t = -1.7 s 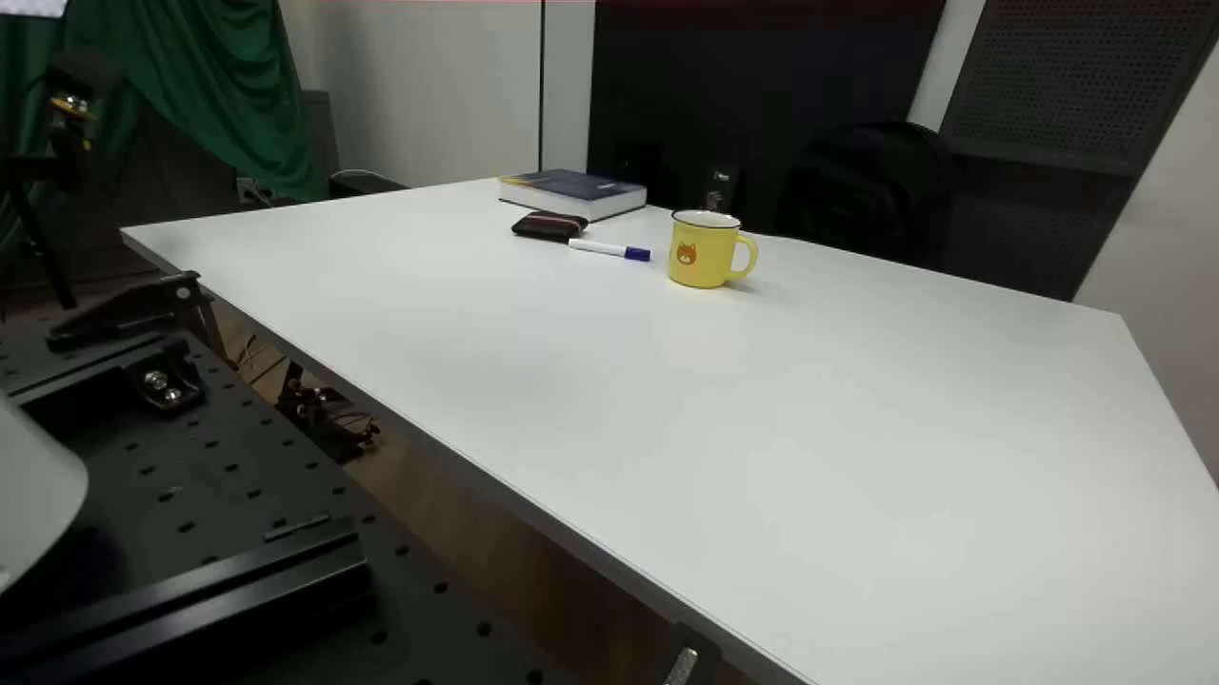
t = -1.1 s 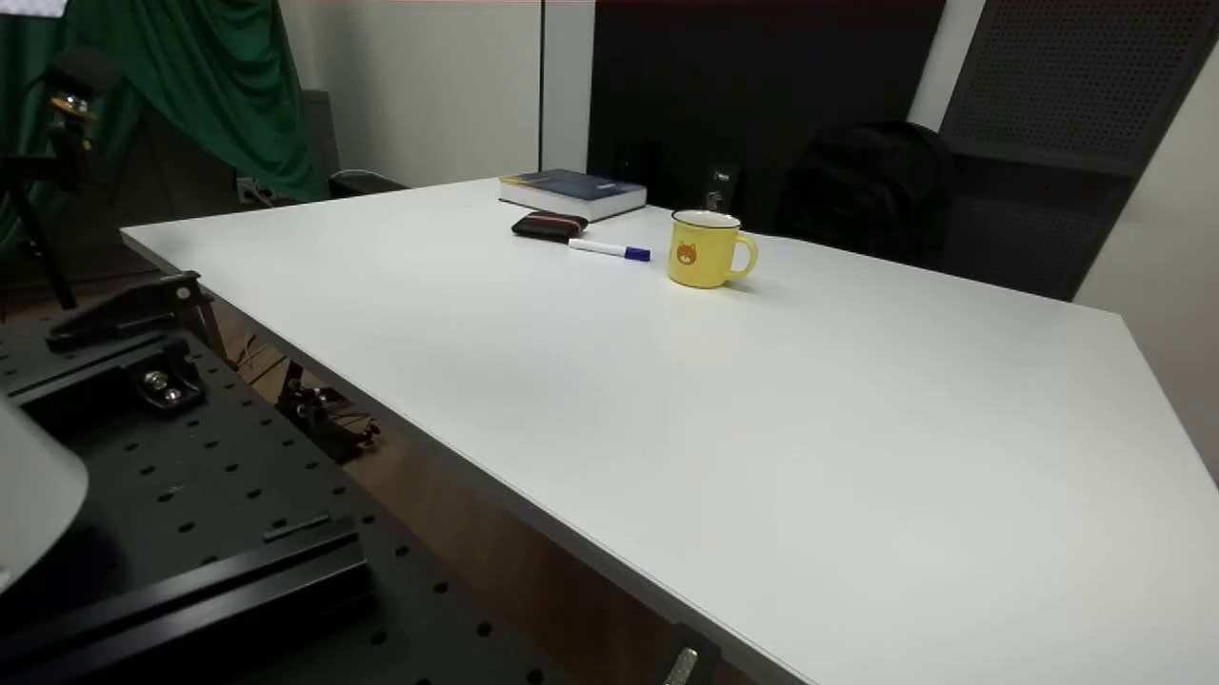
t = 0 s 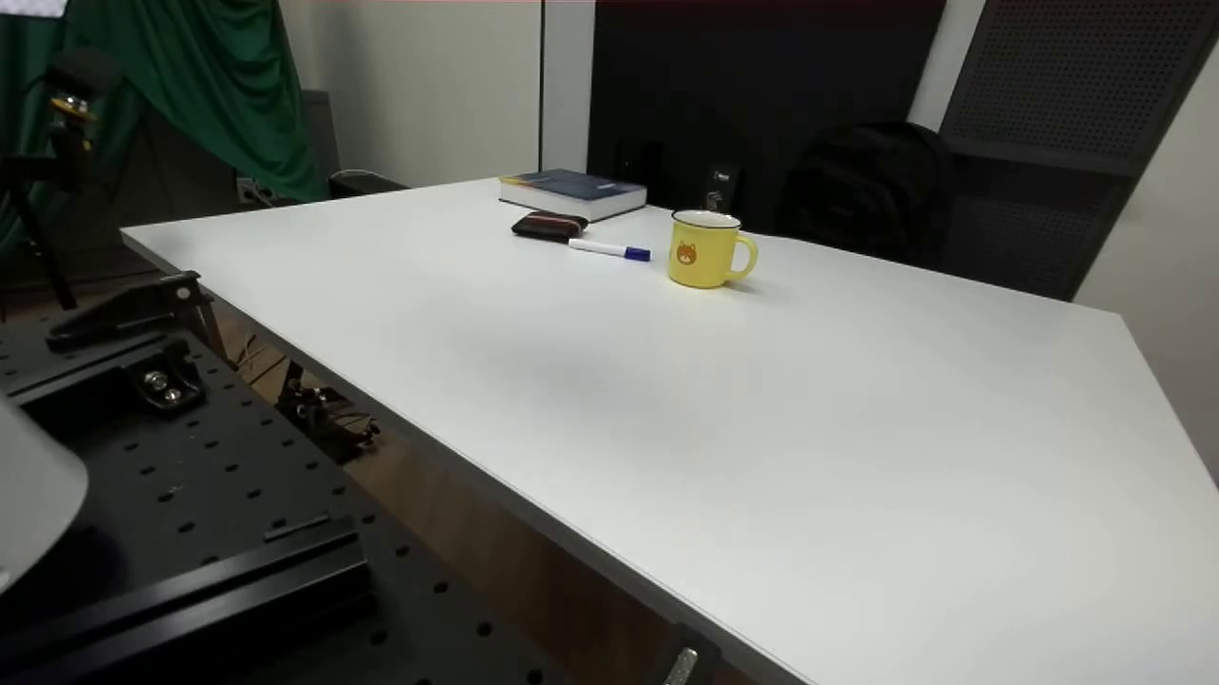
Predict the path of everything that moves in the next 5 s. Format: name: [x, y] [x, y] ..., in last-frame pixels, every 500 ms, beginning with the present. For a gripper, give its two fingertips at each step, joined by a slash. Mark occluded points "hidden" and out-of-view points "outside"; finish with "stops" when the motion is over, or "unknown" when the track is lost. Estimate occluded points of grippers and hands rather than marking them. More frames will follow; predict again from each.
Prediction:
gripper: outside outside [695, 75]/[606, 81] [691, 160]/[630, 153] [632, 187]/[602, 178] [606, 183]/[596, 174] [613, 194]/[613, 186] [609, 196]/[610, 190] [614, 203]/[619, 193] [611, 214]/[617, 202] [594, 229]/[601, 216]

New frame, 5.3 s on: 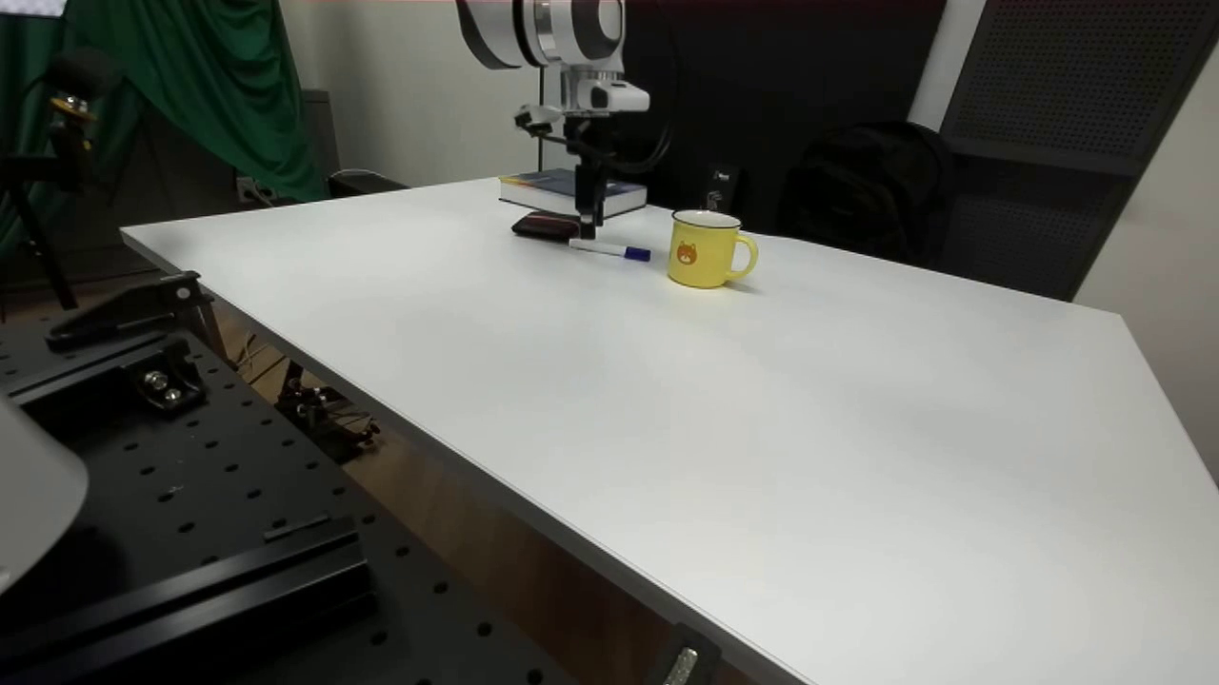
white marker with blue cap: [609, 249] [609, 249] [609, 249] [613, 248] [628, 237] [635, 202] [642, 157] [659, 121] [678, 116] [716, 102] [708, 118]
gripper: [589, 238]/[596, 226] [587, 245]/[596, 232] [586, 253]/[595, 240] [594, 250]/[599, 244] [615, 241]/[618, 238] [619, 206]/[622, 204] [628, 157]/[631, 155] [642, 121]/[645, 118] [663, 110]/[668, 108] [706, 95]/[711, 93] [696, 107]/[701, 105]

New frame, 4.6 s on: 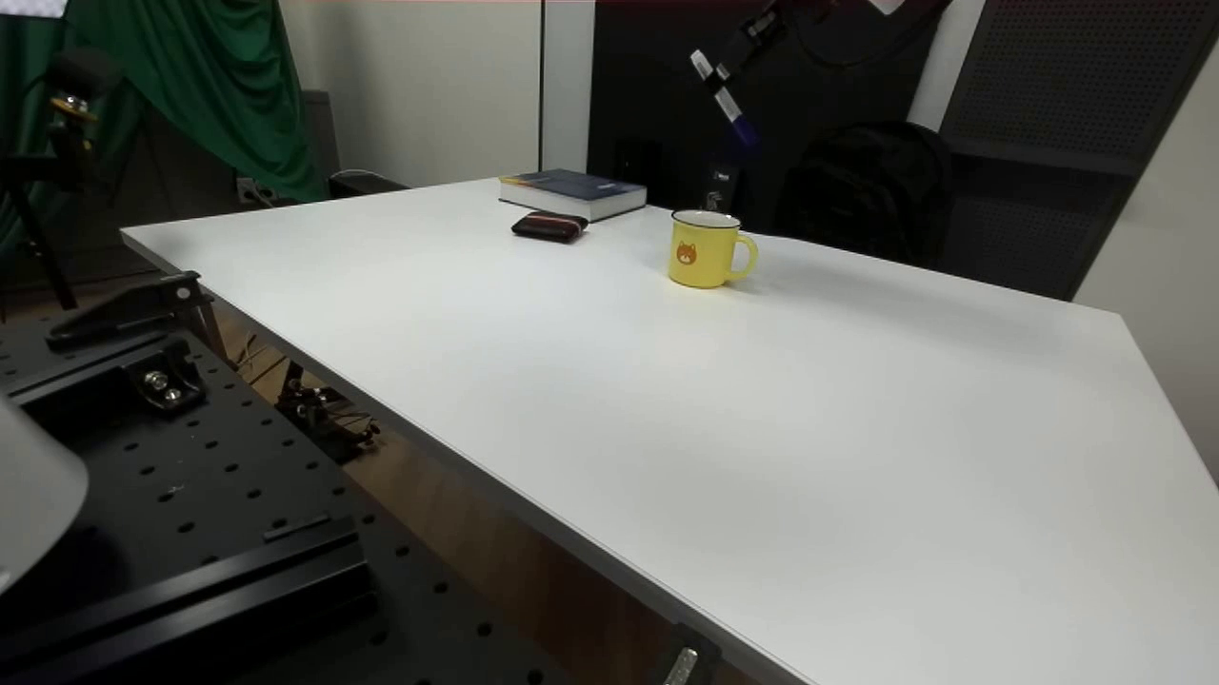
white marker with blue cap: [724, 99] [704, 123] [690, 140] [682, 153] [705, 162] [713, 168] [709, 173] [702, 180] [697, 186] [701, 233] [701, 236]
gripper: [709, 93]/[714, 90] [691, 114]/[696, 111] [674, 132]/[680, 130] [669, 145]/[674, 143] [692, 153]/[698, 151] [700, 160]/[706, 158] [697, 165]/[702, 163] [688, 174]/[692, 171] [679, 183]/[690, 175] [670, 185]/[691, 169] [625, 210]/[628, 196]

